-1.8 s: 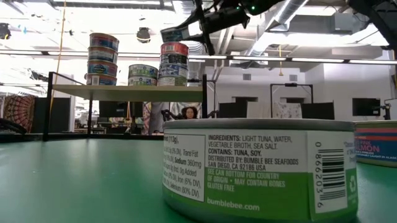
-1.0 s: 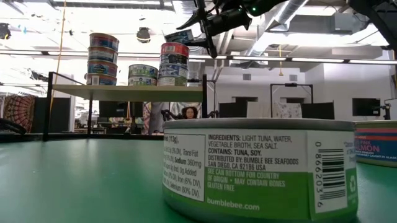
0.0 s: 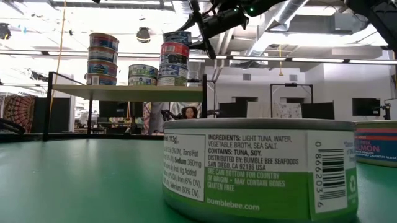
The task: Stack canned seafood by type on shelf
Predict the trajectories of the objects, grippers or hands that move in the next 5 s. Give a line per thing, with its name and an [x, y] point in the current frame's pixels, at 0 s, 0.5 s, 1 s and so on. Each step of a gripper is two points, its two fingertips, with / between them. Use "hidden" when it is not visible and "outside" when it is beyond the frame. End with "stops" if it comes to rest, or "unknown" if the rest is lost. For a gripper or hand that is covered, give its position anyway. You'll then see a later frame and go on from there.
robot's left gripper: outside outside outside [154, 22]/outside [166, 12]/outside [175, 55]/[185, 28] [176, 84]/[191, 63] [159, 97]/[163, 80] [103, 85]/[71, 54] [150, 84]/[151, 59] [161, 50]/[160, 18]
robot's right gripper: [174, 33]/[180, 47] [173, 31]/[179, 45] [192, 6]/[197, 20] [228, 28]/[231, 41] [287, 86]/[292, 92] [338, 124]/[346, 120] [330, 144]/[336, 139] [255, 109]/[257, 116] [306, 101]/[296, 112] outside/[393, 114] outside

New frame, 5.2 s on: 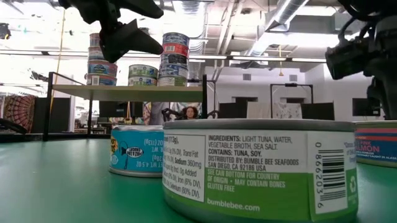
blue and pink salmon can: [386, 143] [386, 123] [392, 127] [391, 127] [390, 127] [388, 127] [366, 113] [299, 62] [251, 27] [238, 18] [221, 14]
robot's left gripper: [161, 49]/[161, 19] [164, 51]/[165, 23] [167, 53]/[169, 27] [174, 64]/[181, 42] [172, 68]/[177, 45] [170, 68]/[174, 45] [187, 43]/[189, 18] [212, 41]/[219, 12] [230, 42]/[245, 22] [230, 23]/[238, 8] [214, 19]/[217, 7]
robot's right gripper: outside [392, 143]/[392, 144] [351, 113]/[353, 116] [368, 76]/[362, 89] outside/[386, 100] outside outside/[384, 127] [293, 49]/[285, 62] [245, 10]/[240, 26] outside/[234, 13] outside/[229, 10]

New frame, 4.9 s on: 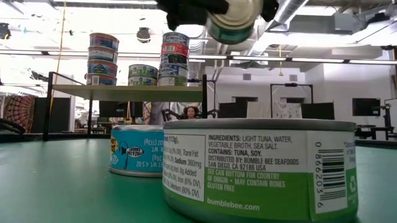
blue and pink salmon can: [234, 16] [167, 8] [111, 2] [105, 6] [107, 12] [107, 21] [107, 25] [107, 26] [106, 27] stops
robot's left gripper: [222, 20]/[227, 8] [143, 13]/[145, 7] outside outside/[95, 3] [102, 8]/[102, 16] [106, 14]/[102, 23] [103, 21]/[98, 29] [105, 20]/[99, 31] [102, 19]/[96, 28] [98, 15]/[92, 23] [111, 3]/[103, 4]
robot's right gripper: outside/[229, 11] outside [225, 7]/[231, 24] [220, 3]/[227, 22] [219, 5]/[227, 24] [220, 4]/[227, 23] [219, 3]/[227, 23] [219, 2]/[227, 23] outside/[224, 18] outside/[223, 17] [223, 4]/[228, 31]

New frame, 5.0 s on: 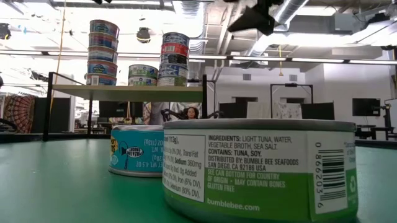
robot's left gripper: [111, 3]/[103, 4] [123, 12]/outside [123, 34]/outside [103, 81]/[84, 46] [147, 48]/[149, 18] [145, 10]/outside [135, 7]/outside [134, 6]/outside [124, 47]/[127, 23] [126, 108]/[138, 91] [140, 134]/[151, 121]
robot's right gripper: [223, 4]/[228, 31] [266, 44]/[264, 75] [267, 65]/[262, 92] [334, 97]/[316, 113] outside outside/[395, 137] outside [372, 132]/[355, 137] [226, 66]/[237, 89] [224, 79]/[236, 102] [218, 77]/[230, 100]

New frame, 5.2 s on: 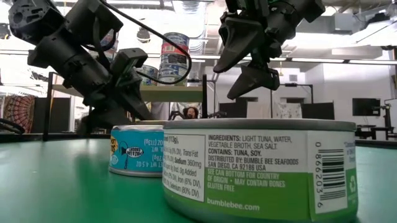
blue and pink salmon can: [165, 137] [164, 131] [157, 129] [151, 126] [152, 126] [151, 126] [156, 126] [162, 126] stops
robot's left gripper: [143, 138]/[152, 127] [148, 136]/[148, 136] [135, 149]/[135, 149] [117, 118]/[117, 118] [120, 110]/[132, 98] [139, 97]/[159, 89] [144, 98]/[170, 89] [141, 110]/[178, 101] [120, 110]/[157, 105] [72, 84]/[107, 87] [103, 82]/[129, 74]
robot's right gripper: [216, 75]/[229, 99] [216, 71]/[228, 96] [216, 71]/[228, 96] [219, 78]/[232, 101] [217, 91]/[232, 107] [230, 103]/[241, 114] [232, 79]/[241, 89] [234, 74]/[241, 85] [235, 77]/[241, 89] [233, 73]/[238, 87] [205, 102]/[212, 113]

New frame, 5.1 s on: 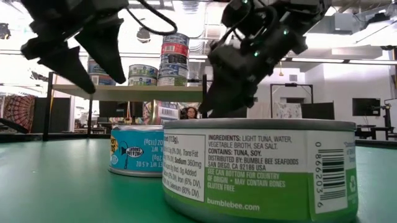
blue and pink salmon can: [164, 126] [144, 126] [123, 125] [117, 124] [119, 124] [117, 83] [115, 32] [114, 1] hidden hidden hidden
robot's left gripper: [96, 90]/[122, 82] [87, 89]/[111, 79] [95, 85]/[115, 78] [111, 98]/[132, 94] [114, 120]/[129, 119] [120, 103]/[128, 100] [114, 29]/[118, 18] outside outside [99, 0]/[97, 7] [111, 11]/[108, 18]
robot's right gripper: [201, 112]/[210, 120] [156, 121]/[174, 128] [171, 105]/[187, 112] [183, 85]/[196, 93] [195, 80]/[205, 88] [202, 84]/[211, 91] [201, 84]/[210, 92] [196, 78]/[206, 89] [183, 67]/[195, 81] [184, 62]/[195, 79] [184, 60]/[196, 78]

